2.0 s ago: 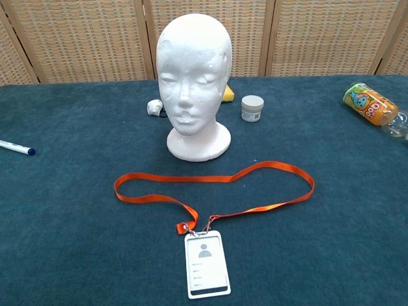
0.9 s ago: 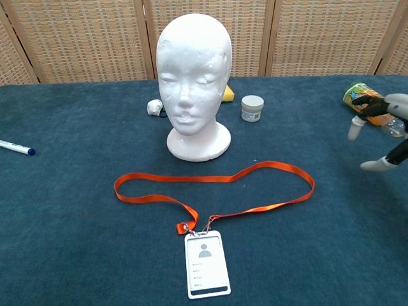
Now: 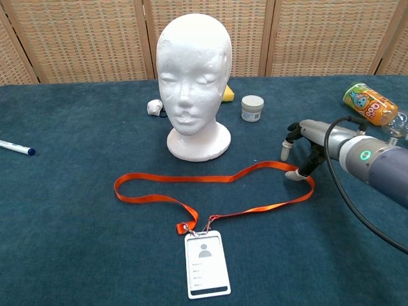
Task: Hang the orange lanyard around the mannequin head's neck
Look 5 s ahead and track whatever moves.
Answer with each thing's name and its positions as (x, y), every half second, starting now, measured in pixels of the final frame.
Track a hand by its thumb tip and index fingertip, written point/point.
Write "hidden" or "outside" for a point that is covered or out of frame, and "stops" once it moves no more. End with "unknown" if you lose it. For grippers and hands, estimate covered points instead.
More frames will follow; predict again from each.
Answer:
orange lanyard with white badge: (210, 229) (210, 229) (211, 230) (212, 230) (212, 229) (211, 229) (211, 229) (210, 229) (208, 227) (202, 221) (195, 204)
left robot hand: outside outside outside outside (99, 175)/(117, 139) (138, 177)/(148, 159) (144, 178)/(149, 171) (148, 178)/(151, 174) (136, 168)/(138, 164) (109, 148)/(111, 143) (101, 110)/(104, 105)
right robot hand: (287, 174)/(284, 159) (286, 172)/(284, 166) (285, 172)/(285, 168) (287, 170)/(288, 165) (286, 167)/(286, 163) (281, 170)/(282, 165) (281, 172)/(281, 168) (282, 171)/(282, 167) (279, 167)/(279, 162) (272, 155)/(272, 150) (264, 111)/(265, 105)

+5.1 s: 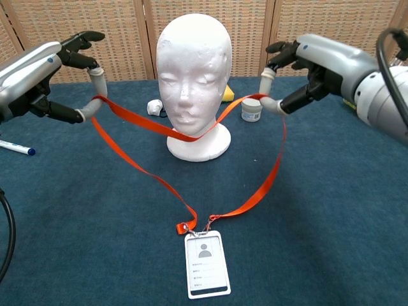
orange lanyard with white badge: (193, 201) (193, 156) (196, 117) (198, 103) (199, 98) (199, 95) (197, 92) (201, 96) (212, 113) (223, 146) (223, 147)
left robot hand: (100, 101)/(103, 97) (114, 51)/(117, 47) (116, 34)/(118, 30) (120, 25)/(121, 21) (126, 25)/(125, 20) (127, 21)/(126, 17) (125, 18)/(124, 14) (128, 29)/(126, 12) (132, 43)/(129, 0) (110, 52)/(112, 0) (67, 68)/(73, 0)
right robot hand: (262, 100)/(263, 95) (263, 29)/(266, 24) (268, 6)/(270, 3) outside outside outside outside outside (247, 2)/(246, 0) (261, 5)/(256, 0) (307, 20)/(295, 10)

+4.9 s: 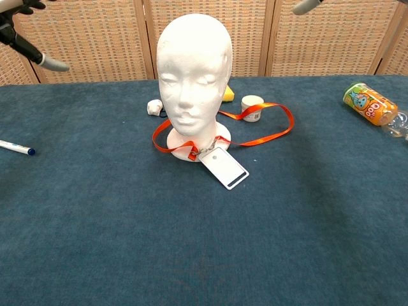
orange lanyard with white badge: (223, 147) (223, 147) (223, 147) (223, 147) (223, 147) (223, 147) (224, 151) (227, 160) (232, 179) (233, 185) (233, 185)
right robot hand: (295, 11)/(287, 0) (357, 53)/(330, 50) (359, 113)/(324, 113) (311, 152)/(276, 149) (265, 171)/(228, 156) (248, 176)/(219, 162) (244, 177)/(221, 178) (245, 185)/(226, 192) (249, 200)/(241, 217) (256, 220)/(251, 238) (261, 218)/(257, 237)

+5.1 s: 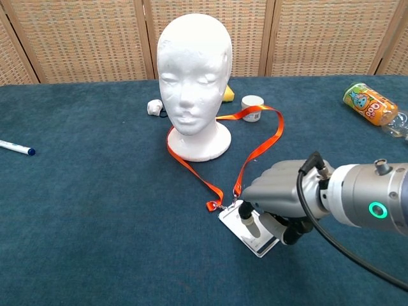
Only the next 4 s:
orange lanyard with white badge: (233, 185) (233, 185) (232, 186) (231, 187) (231, 195) (236, 209) (243, 220) stops
right robot hand: (262, 217)/(258, 236) (278, 210)/(273, 229) (278, 215)/(263, 229) (276, 225)/(253, 233) (281, 240)/(254, 246) (285, 245)/(261, 256) (295, 227)/(274, 241) (341, 143)/(320, 140) (395, 78)/(407, 41)

